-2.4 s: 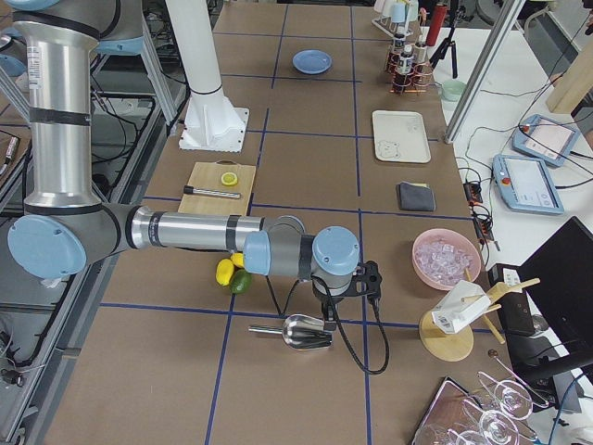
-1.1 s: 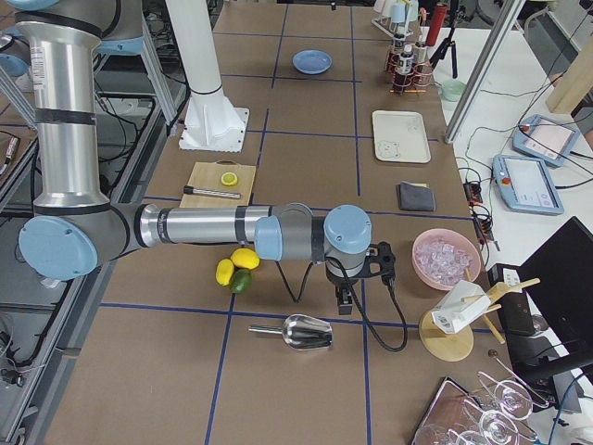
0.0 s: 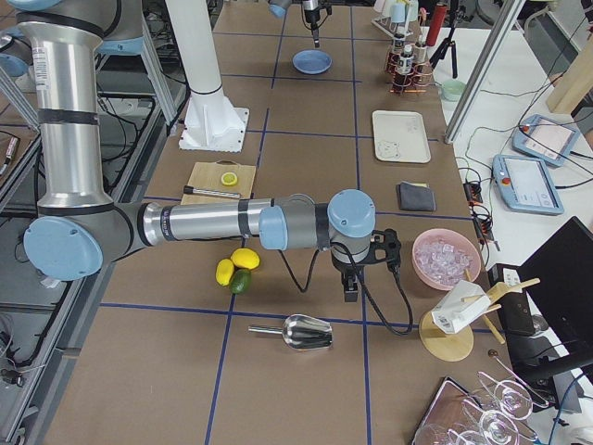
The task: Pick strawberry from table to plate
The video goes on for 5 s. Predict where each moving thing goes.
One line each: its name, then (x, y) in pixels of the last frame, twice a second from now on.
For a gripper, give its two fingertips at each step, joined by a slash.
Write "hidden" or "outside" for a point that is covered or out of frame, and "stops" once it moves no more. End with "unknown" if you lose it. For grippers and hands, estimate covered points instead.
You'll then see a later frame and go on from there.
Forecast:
blue plate: (312, 61) (312, 61) (312, 61) (312, 62) (312, 62) (320, 54) (327, 74) (333, 94) (321, 114) (313, 128) (312, 129)
left gripper: (317, 47)/(317, 43) (315, 52)/(315, 48) (313, 56)/(313, 52) (313, 55)/(313, 52) (312, 52)/(312, 49) (319, 43)/(319, 40) (322, 63)/(322, 60) (325, 83)/(325, 80) (313, 102)/(313, 100) (309, 112)/(307, 109) (317, 104)/(312, 100)
right gripper: (351, 301)/(350, 293) (351, 299)/(350, 291) (350, 297)/(350, 288) (350, 295)/(350, 286) (350, 292)/(350, 284) (351, 274)/(350, 266) (339, 254)/(339, 247) (327, 236)/(327, 229) (320, 245)/(319, 237) (314, 250)/(313, 242) (313, 249)/(312, 241)

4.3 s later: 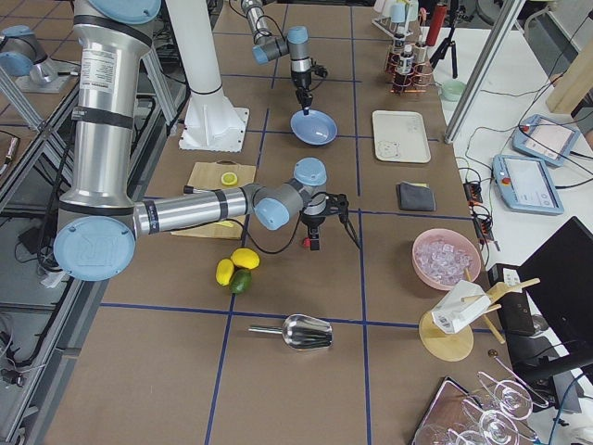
red strawberry: (307, 242) (307, 242) (307, 242) (307, 242) (307, 241) (314, 224) (323, 192) (320, 166) (317, 140) (315, 131) (313, 132)
left gripper: (306, 115)/(306, 112) (314, 107)/(311, 103) (322, 99)/(315, 94) (327, 94)/(318, 90) (328, 94)/(319, 89) (334, 87)/(326, 82) (345, 72)/(338, 67) (351, 54)/(345, 48) (357, 35)/(352, 30) (358, 27)/(355, 22) (358, 24)/(354, 20)
right gripper: (315, 250)/(314, 243) (313, 249)/(312, 242) (311, 248)/(310, 241) (310, 247)/(309, 240) (310, 245)/(309, 239) (317, 227)/(315, 222) (326, 195)/(324, 190) (322, 169)/(322, 165) (318, 144)/(320, 139) (315, 135)/(318, 130) (313, 135)/(316, 130)

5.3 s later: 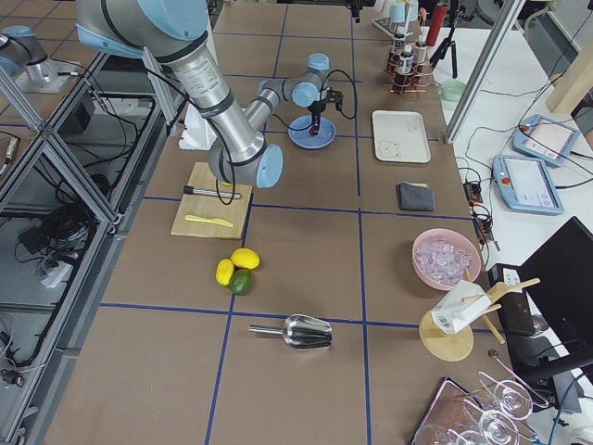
left gripper: (358, 23)/(354, 19) (358, 23)/(354, 19) (356, 18)/(353, 14) (352, 9)/(350, 5) outside outside outside outside outside outside outside
right gripper: (312, 135)/(315, 131) (316, 133)/(318, 127) (330, 138)/(332, 132) (352, 148)/(353, 141) (344, 199)/(348, 193) (334, 253)/(340, 248) (327, 299)/(332, 292) (324, 313)/(327, 305) (323, 325)/(323, 317) stops

